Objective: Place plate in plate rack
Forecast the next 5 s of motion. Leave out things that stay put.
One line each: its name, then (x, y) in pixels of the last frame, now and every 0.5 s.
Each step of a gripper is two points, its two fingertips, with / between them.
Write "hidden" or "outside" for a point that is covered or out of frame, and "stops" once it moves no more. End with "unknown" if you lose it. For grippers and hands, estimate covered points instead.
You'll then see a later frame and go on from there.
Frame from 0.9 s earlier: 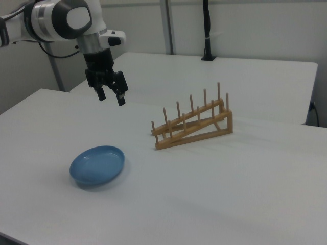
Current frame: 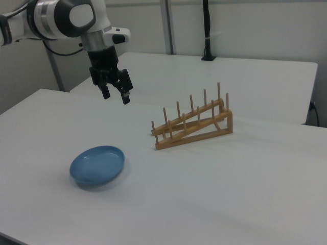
blue plate: (97, 165) (97, 165) (97, 165) (97, 165) (97, 165) (99, 162) (103, 155) (123, 122) (143, 90) (164, 85) (178, 87)
gripper: (127, 103)/(109, 99) (128, 105)/(108, 102) (129, 126)/(105, 125) (129, 154)/(109, 154) (125, 168)/(115, 168) (124, 171)/(119, 171) (127, 153)/(126, 153) (134, 113)/(133, 113) (156, 78)/(155, 78) (181, 74)/(180, 75) (188, 78)/(188, 78)

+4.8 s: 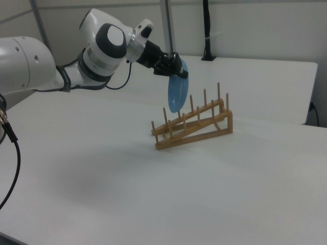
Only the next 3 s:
blue plate: (178, 85) (177, 91) (176, 97) (176, 104) (176, 109) stops
gripper: (188, 76)/(187, 76) (187, 80)/(186, 80) (185, 87)/(183, 89) (184, 82)/(173, 90) (163, 79)/(150, 81) (133, 91)/(117, 88) (115, 107)/(95, 101)

